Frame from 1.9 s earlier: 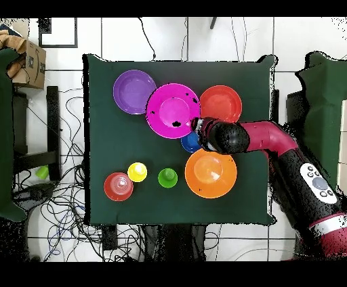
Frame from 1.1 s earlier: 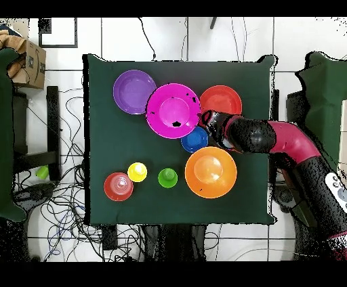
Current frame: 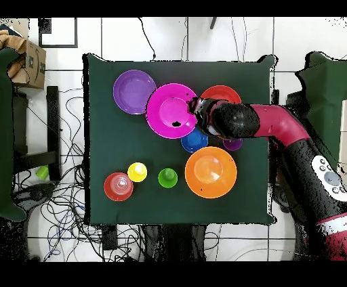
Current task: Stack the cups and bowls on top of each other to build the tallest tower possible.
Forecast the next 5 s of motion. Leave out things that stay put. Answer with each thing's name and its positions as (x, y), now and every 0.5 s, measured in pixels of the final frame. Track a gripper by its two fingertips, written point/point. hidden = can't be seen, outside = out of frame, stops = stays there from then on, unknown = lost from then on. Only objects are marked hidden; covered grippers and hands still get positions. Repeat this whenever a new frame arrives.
gripper: (191, 102)/(201, 106) (181, 104)/(191, 108) (185, 106)/(195, 110) (186, 105)/(195, 109) (186, 106)/(195, 109) (191, 106)/(200, 109) (199, 109)/(210, 113) (198, 128)/(209, 131) (180, 149)/(192, 152) (166, 152)/(177, 154) (155, 151)/(166, 153)

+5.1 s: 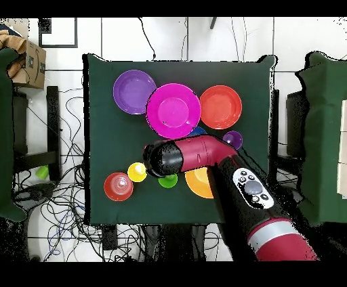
gripper: (155, 152)/(165, 154) (164, 156)/(174, 159) (169, 158)/(179, 162) (165, 164)/(175, 167) (168, 168)/(179, 171) (172, 173)/(182, 177) (171, 179)/(180, 183) (167, 182)/(177, 185) (169, 181)/(179, 184) (173, 183)/(183, 186) (176, 184)/(184, 187)

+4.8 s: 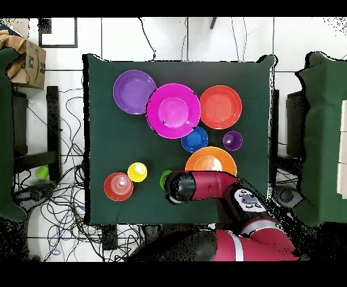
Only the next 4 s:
green cup: (170, 179) (171, 180) (173, 180) (179, 175) (184, 168) (181, 166) (166, 167) (155, 170) (168, 159)
orange bowl: (211, 172) (211, 172) (212, 172) (216, 170) (221, 169) stops
gripper: (174, 183)/(184, 187) (179, 184)/(181, 185) (181, 183)/(182, 183) (189, 177)/(189, 177) (195, 170)/(195, 170) (192, 168)/(192, 168) (176, 171)/(176, 171) (167, 174)/(167, 174) (178, 165)/(178, 165)

